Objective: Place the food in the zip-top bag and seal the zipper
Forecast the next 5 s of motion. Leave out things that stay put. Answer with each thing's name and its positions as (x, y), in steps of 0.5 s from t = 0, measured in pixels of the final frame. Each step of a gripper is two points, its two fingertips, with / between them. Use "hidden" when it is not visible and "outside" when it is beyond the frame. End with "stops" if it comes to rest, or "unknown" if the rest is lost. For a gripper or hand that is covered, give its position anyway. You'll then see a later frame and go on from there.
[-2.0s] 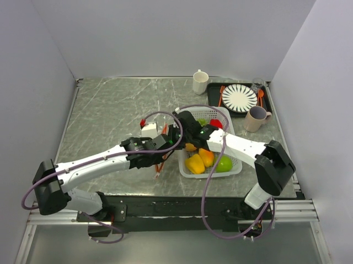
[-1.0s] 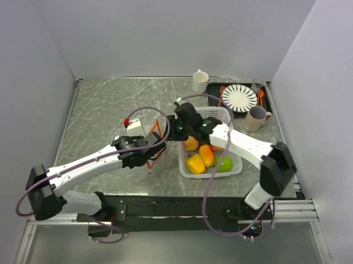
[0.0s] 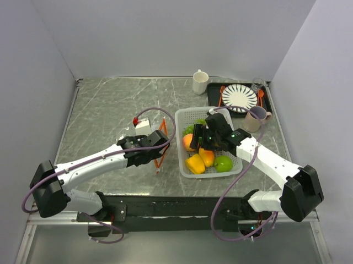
green grapes: (195, 127) (195, 127) (194, 125) (190, 125) (191, 124) (185, 129) (175, 130) (165, 141) (163, 150) (153, 139) (148, 146)
red bell pepper: hidden (216, 128) (216, 126) (210, 125) (209, 126) (208, 127) (208, 127) hidden (208, 126) hidden hidden
robot's left gripper: (152, 152)/(153, 152) (152, 151)/(153, 150) (153, 149)/(153, 149) (153, 149)/(153, 149) (152, 148)/(152, 148) (152, 148)/(153, 148) (155, 148)/(155, 148) (155, 146)/(155, 146) (151, 141)/(152, 141) (149, 143)/(149, 142) (146, 144)/(146, 144)
robot's right gripper: (191, 146)/(207, 147) (192, 116)/(207, 120) (192, 121)/(205, 126) (197, 125)/(197, 125) (193, 113)/(194, 114) (189, 111)/(191, 112) (172, 116)/(174, 117) (162, 128)/(163, 129) (162, 139)/(163, 139) (147, 125)/(154, 125) (166, 124)/(180, 124)

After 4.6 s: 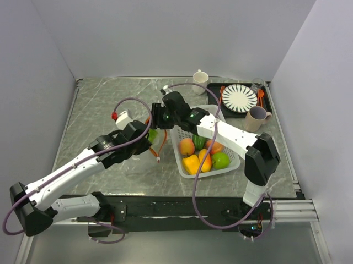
clear zip-top bag with orange zipper: (142, 147) (143, 150) (145, 152) (145, 153) (146, 153) (146, 153) (147, 153) (147, 153) (145, 153) (146, 157) (146, 157)
green grapes: (151, 137) (148, 147) (145, 157) (144, 160) (144, 160) (144, 160) (144, 160) (143, 159) (140, 157) hidden hidden
green bell pepper: (199, 140) (199, 140) (199, 140) (199, 140) (199, 139) (190, 134) (170, 146) (160, 151) (152, 149) (156, 154) (156, 153)
peach: (186, 147) (186, 147) (186, 147) (186, 147) (186, 146) (188, 143) (189, 142) stops
robot's left gripper: (149, 143)/(149, 142) (146, 144)/(147, 144) (148, 144)/(148, 144) (148, 144)/(148, 144) (149, 144)/(149, 144) (150, 146)/(151, 145) (153, 145)/(153, 145) (151, 144)/(152, 144) (139, 142)/(139, 142) (152, 153)/(153, 153) (152, 151)/(152, 151)
robot's right gripper: (147, 125)/(156, 125) (174, 121)/(188, 123) (192, 131)/(208, 133) (193, 134)/(209, 137) (194, 135)/(206, 136) (189, 125)/(201, 127) (163, 139)/(173, 141) (153, 142)/(165, 144) (160, 132)/(176, 134) (186, 136)/(203, 138) (184, 141)/(200, 143)

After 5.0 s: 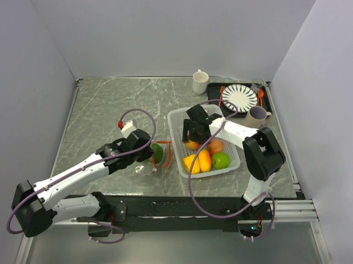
clear zip-top bag with orange zipper: (146, 157) (146, 157) (147, 156) (148, 153) (146, 153) (143, 152) (142, 152) (141, 151) (142, 148) (144, 150) (145, 151)
green grapes: hidden hidden hidden (144, 159) (140, 160) (136, 161) (135, 161) (134, 161) hidden hidden (143, 163)
green bell pepper: (156, 153) (156, 153) (157, 152) (157, 153) (155, 152) (153, 151) (150, 150) (149, 149) (151, 142) (145, 149) (138, 156)
peach: (192, 142) (191, 141) (188, 141) (166, 152) (154, 153) (142, 151) (139, 152) (138, 152) (139, 151) (134, 159) (129, 167)
robot's left gripper: (152, 151)/(152, 151) (152, 151)/(152, 151) (153, 148)/(153, 148) (151, 143)/(152, 143) (144, 139)/(145, 139) (136, 141)/(136, 140) (133, 141)/(134, 141) (132, 141)/(132, 141) (130, 143)/(130, 143) (124, 140)/(124, 140) (135, 143)/(135, 143)
robot's right gripper: (185, 141)/(199, 143) (186, 138)/(200, 140) (179, 139)/(191, 142) (158, 151)/(170, 152) (142, 149)/(154, 150) (140, 148)/(155, 148) (153, 138)/(169, 138) (159, 151)/(167, 151) (156, 136)/(156, 136) (153, 140)/(153, 140) (169, 141)/(185, 140)

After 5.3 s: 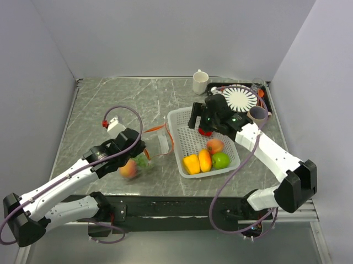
red bell pepper: (206, 127) (206, 127) (205, 128) (202, 128) (197, 128) (184, 132) (166, 143) (162, 141) (164, 142) (166, 141) (151, 144)
robot's right gripper: (189, 124)/(207, 127) (196, 124)/(214, 127) (199, 126)/(211, 128) (197, 127)/(209, 129) (192, 124)/(204, 127) (178, 132)/(190, 133) (160, 144)/(172, 144) (156, 142)/(169, 141) (157, 143)/(170, 142) (158, 142)/(172, 141) (160, 138)/(175, 137)

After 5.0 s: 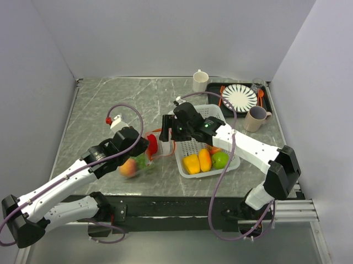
peach: (215, 146) (215, 146) (215, 146) (213, 146) (209, 143) (207, 139) (197, 135) (178, 141) (165, 141) (160, 146) (158, 150)
robot's right gripper: (160, 138)/(175, 137) (184, 127)/(201, 129) (208, 141)/(226, 145) (205, 144)/(222, 147) (202, 141)/(215, 144) (200, 140)/(214, 142) (192, 133)/(205, 135) (171, 142)/(184, 143) (156, 140)/(168, 139) (163, 136)/(180, 134) (187, 147)/(205, 148)

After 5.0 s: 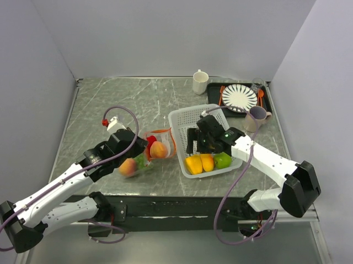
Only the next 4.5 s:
yellow bell pepper: (194, 164) (195, 164) (197, 164) (199, 164) (200, 161) (200, 158) (201, 154) (201, 151) (198, 149) (193, 149)
orange-yellow mango: (207, 160) (208, 157) hidden hidden hidden (200, 148) stops
robot's right gripper: (188, 151)/(206, 151) (187, 163)/(204, 161) (189, 165)/(207, 163) (192, 163)/(205, 162) (192, 160)/(206, 159) (193, 156)/(206, 155) (194, 151)/(207, 151) (192, 147)/(206, 147) (191, 144)/(204, 144) (186, 146)/(199, 147)

